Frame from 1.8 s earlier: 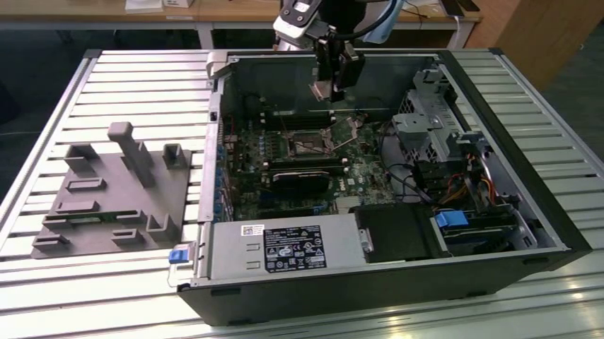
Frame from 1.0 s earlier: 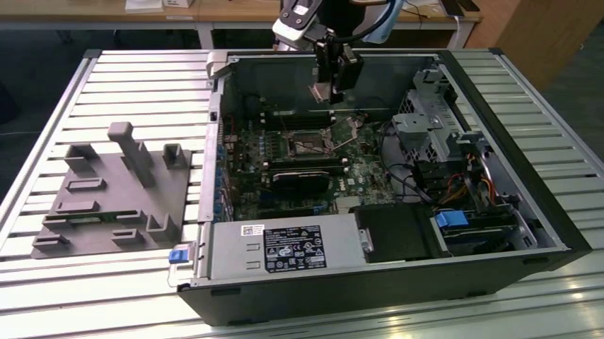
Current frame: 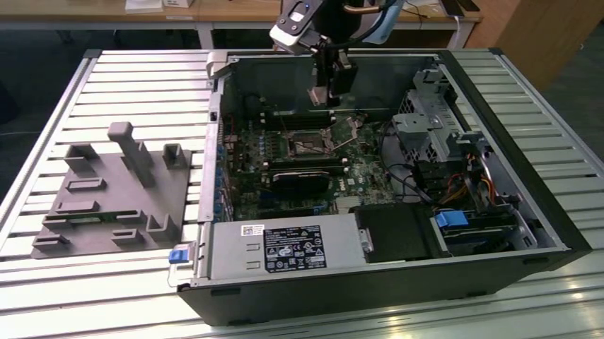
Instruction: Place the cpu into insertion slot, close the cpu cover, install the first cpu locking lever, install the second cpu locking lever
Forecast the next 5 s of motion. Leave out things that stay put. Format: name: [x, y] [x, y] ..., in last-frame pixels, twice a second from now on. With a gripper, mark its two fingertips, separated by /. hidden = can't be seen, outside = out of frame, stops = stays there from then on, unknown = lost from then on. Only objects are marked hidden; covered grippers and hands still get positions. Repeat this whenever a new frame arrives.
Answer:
silver CPU chip: [320, 95] [319, 98] [318, 102] [317, 105] [316, 107] [315, 110] [315, 112] [314, 114] [313, 116] stops
gripper: [330, 113]/[322, 96] [329, 116]/[321, 99] [328, 119]/[321, 102] [326, 122]/[320, 105] [325, 123]/[319, 107] [324, 126]/[318, 110] [323, 129]/[318, 112] [322, 130]/[317, 113] [321, 132]/[317, 115] [320, 134]/[316, 117] [319, 137]/[315, 120]

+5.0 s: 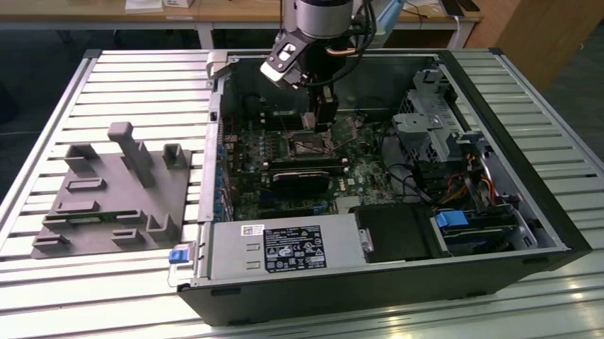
silver CPU chip: [312, 121] [312, 123] [312, 125] [311, 127] [310, 130] [310, 133] [309, 135] [308, 136] [308, 138] stops
gripper: [319, 137]/[315, 120] [319, 139]/[315, 123] [319, 142]/[314, 125] [318, 143]/[314, 127] [317, 145]/[313, 128] [316, 148]/[312, 131] [316, 149]/[312, 133] [314, 151]/[310, 134] [314, 153]/[310, 137] stops

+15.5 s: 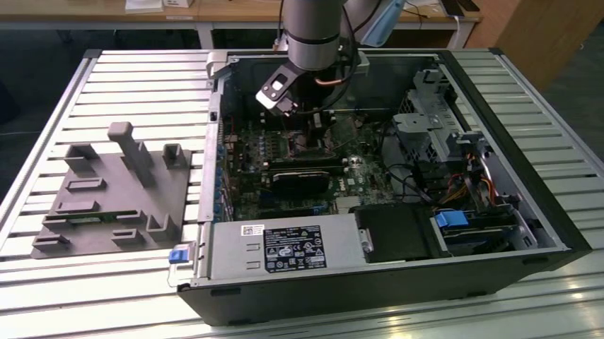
gripper: [311, 152]/[308, 139] [311, 149]/[309, 142] [310, 146]/[310, 145] [310, 146]/[310, 145] [310, 145]/[310, 145] [310, 145]/[310, 145] [310, 144]/[310, 143] [311, 141]/[310, 140] [311, 137]/[311, 137] [312, 131]/[312, 130] [312, 130]/[312, 129]

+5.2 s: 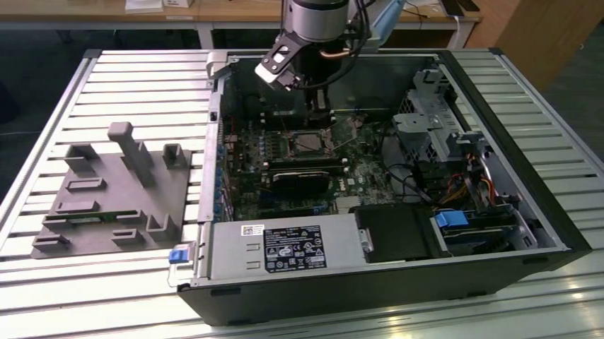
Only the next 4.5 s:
gripper: [312, 132]/[312, 131] [319, 132]/[318, 131] [325, 132]/[325, 131] [330, 131]/[330, 131] [335, 130]/[335, 130] [338, 130]/[338, 130] [341, 130]/[341, 130] [345, 130]/[344, 129] [348, 130]/[348, 129] [350, 129]/[350, 129]

